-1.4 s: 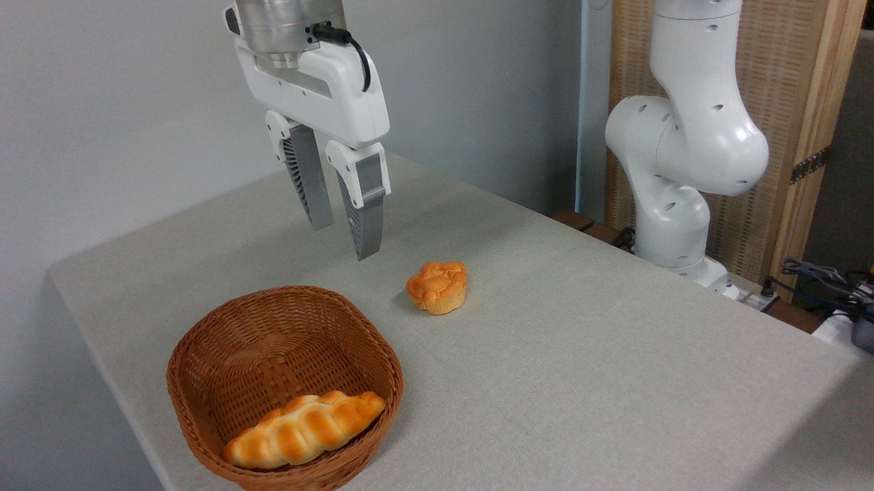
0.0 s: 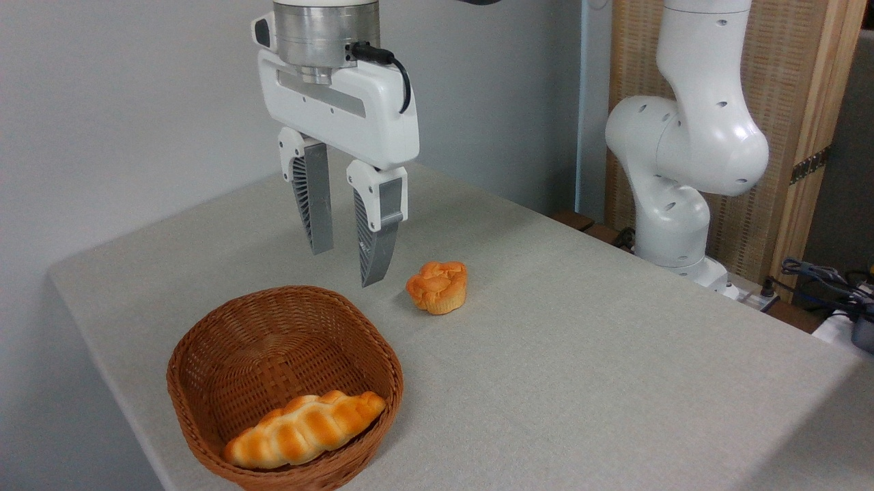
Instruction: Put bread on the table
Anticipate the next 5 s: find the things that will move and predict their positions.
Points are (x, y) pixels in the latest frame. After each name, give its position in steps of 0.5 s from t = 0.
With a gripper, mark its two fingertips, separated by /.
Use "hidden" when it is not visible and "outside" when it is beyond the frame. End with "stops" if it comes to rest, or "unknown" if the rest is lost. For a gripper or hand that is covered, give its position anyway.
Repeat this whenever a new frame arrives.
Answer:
long ridged golden bread: (302, 430) (302, 430) (302, 430) (302, 430) (300, 432) (300, 432) (300, 432) (305, 404) (306, 370) (357, 351) (421, 337)
robot gripper: (322, 251)/(371, 284) (299, 330)/(347, 370) (298, 375)/(345, 416) (295, 402)/(339, 438) (294, 415)/(333, 447) (300, 420)/(327, 443) (304, 422)/(323, 438) (309, 390)/(327, 404) (312, 352)/(333, 366) (362, 337)/(384, 350) (423, 326)/(446, 340)

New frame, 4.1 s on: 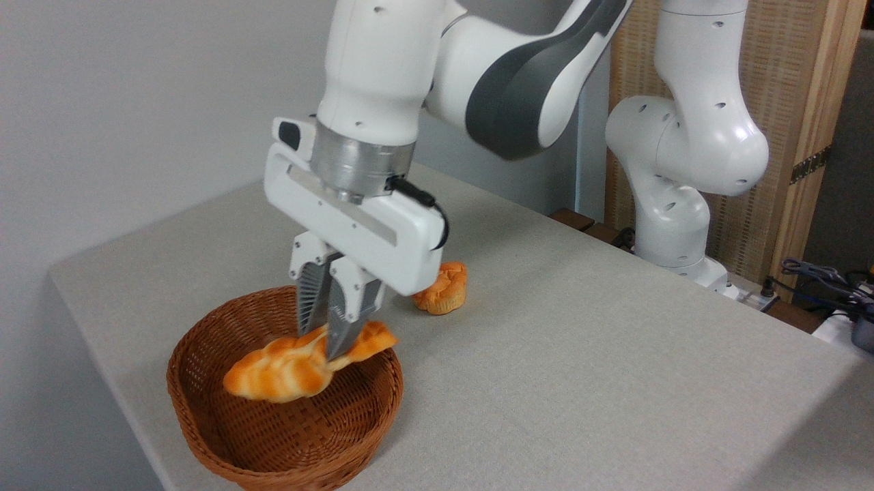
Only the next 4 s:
long ridged golden bread: (306, 363) (370, 348) (434, 334) (498, 319) (507, 328) (512, 333) stops
robot gripper: (313, 345)/(335, 359) (374, 335)/(396, 348) (436, 324)/(458, 338) (497, 314)/(520, 327) (485, 303)/(525, 331) (464, 290)/(513, 328) (414, 277)/(466, 313) (361, 265)/(415, 296) (342, 251)/(392, 279)

